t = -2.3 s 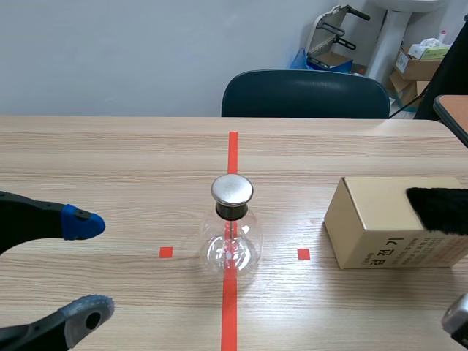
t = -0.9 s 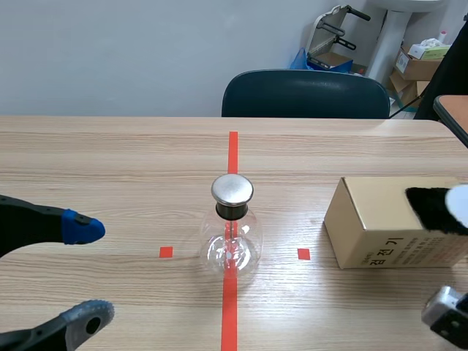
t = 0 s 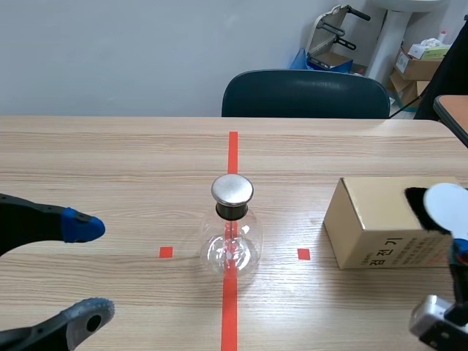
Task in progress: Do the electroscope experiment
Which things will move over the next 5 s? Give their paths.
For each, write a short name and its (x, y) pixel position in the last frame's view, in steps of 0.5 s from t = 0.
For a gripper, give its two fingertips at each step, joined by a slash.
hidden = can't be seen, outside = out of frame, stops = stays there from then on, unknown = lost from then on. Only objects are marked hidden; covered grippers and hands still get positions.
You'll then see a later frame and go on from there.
white round plastic paddle: (451, 210) (434, 209) (455, 211) (442, 214) (449, 193) (455, 133) (422, 94) (364, 110) (334, 130) (336, 141) (338, 143)
robot's left gripper: (100, 232)/(108, 293) (100, 231)/(108, 292) (100, 231)/(108, 291) (117, 236)/(125, 269) (141, 230)/(151, 242) (156, 254)/(159, 258) (158, 254)/(161, 256) (176, 272)/(179, 275) (180, 273)/(183, 276) (181, 270)/(184, 272) (181, 270)/(184, 272)
robot's right gripper: (466, 253)/(467, 252) (447, 249)/(448, 249) (451, 257)/(451, 256) (447, 257)/(447, 256) (462, 246)/(463, 245) outside (432, 134)/(433, 133) (356, 138)/(356, 137) (330, 161)/(330, 160) (337, 172)/(337, 171) (338, 173)/(338, 172)

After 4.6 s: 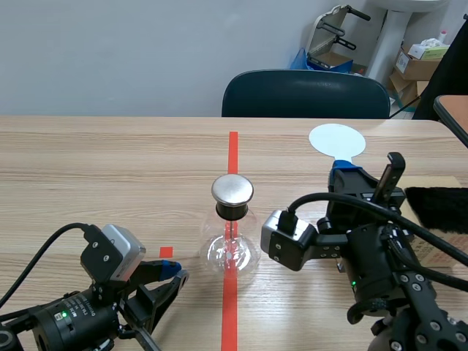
white round plastic paddle: (338, 143) (338, 143) (339, 143) (338, 143) (338, 143) (338, 143) (338, 143) (338, 143) (306, 149) (267, 156) (234, 166)
robot's right gripper: (337, 173)/(337, 172) (338, 173)/(338, 172) (338, 173)/(338, 172) (337, 174)/(338, 173) (337, 174)/(338, 173) (337, 174)/(338, 173) (337, 174)/(338, 173) (337, 174)/(338, 173) (337, 174)/(337, 173) (290, 182)/(290, 181) (245, 202)/(245, 201)

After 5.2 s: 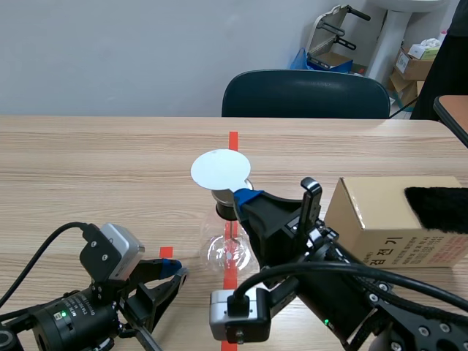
white round plastic paddle: (222, 171) (222, 171) (261, 160) (279, 156) (281, 156) (269, 162) (227, 179) (225, 181) (259, 167) (315, 154) (347, 149)
robot's right gripper: (242, 205)/(242, 204) (241, 205)/(241, 204) (261, 197)/(261, 196) (329, 183)/(330, 182) (338, 182)/(338, 181) (282, 195)/(282, 194) (246, 213)/(246, 212) (244, 215)/(244, 214) (258, 206)/(258, 205) (318, 184)/(318, 183) (353, 180)/(354, 179)

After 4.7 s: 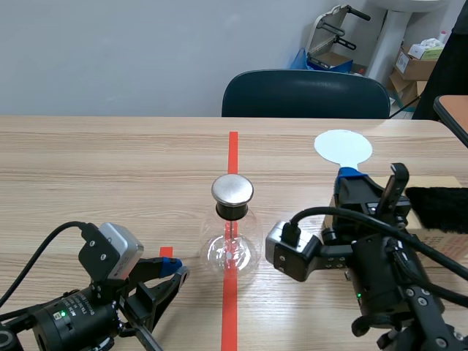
white round plastic paddle: (344, 149) (349, 149) (354, 149) (360, 149) (360, 149) (360, 149) (347, 150) (285, 158) (235, 176) (226, 180) (222, 182)
robot's right gripper: (341, 181)/(342, 180) (356, 180)/(357, 179) (356, 180)/(357, 179) (356, 180)/(357, 179) (356, 180)/(357, 179) (356, 180)/(357, 179) (355, 180)/(356, 179) (291, 191)/(291, 190) (249, 212)/(249, 211) (242, 216)/(242, 215) (242, 216)/(242, 215)

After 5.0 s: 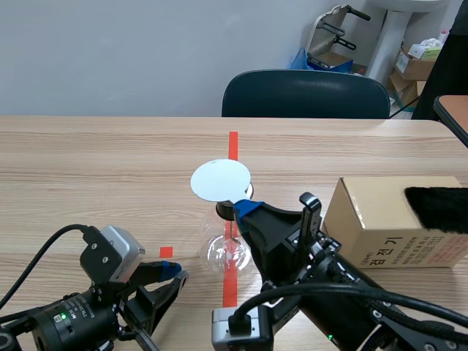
white round plastic paddle: (222, 182) (222, 182) (222, 182) (222, 182) (222, 182) (223, 182) (240, 175) (318, 152) (373, 149) (349, 151) (269, 163)
robot's right gripper: (242, 216)/(242, 215) (242, 216)/(242, 215) (242, 216)/(242, 215) (242, 216)/(242, 215) (242, 216)/(242, 215) (242, 216)/(242, 215) (251, 210)/(251, 209) (325, 183)/(325, 182) (374, 180)/(374, 179) (349, 180)/(349, 179) (276, 197)/(276, 196)

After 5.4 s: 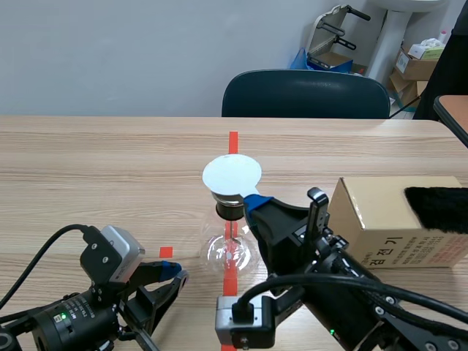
white round plastic paddle: (233, 176) (229, 178) (230, 178) (312, 152) (336, 150) (299, 156) (232, 177) (227, 179) (227, 179) (287, 164) (347, 149)
robot's right gripper: (251, 210)/(251, 209) (247, 213)/(247, 212) (248, 212)/(248, 211) (316, 185)/(316, 184) (352, 180)/(352, 179) (302, 188)/(302, 187) (250, 211)/(250, 210) (246, 213)/(246, 213) (246, 213)/(246, 213) (301, 188)/(301, 187) (345, 181)/(345, 180)

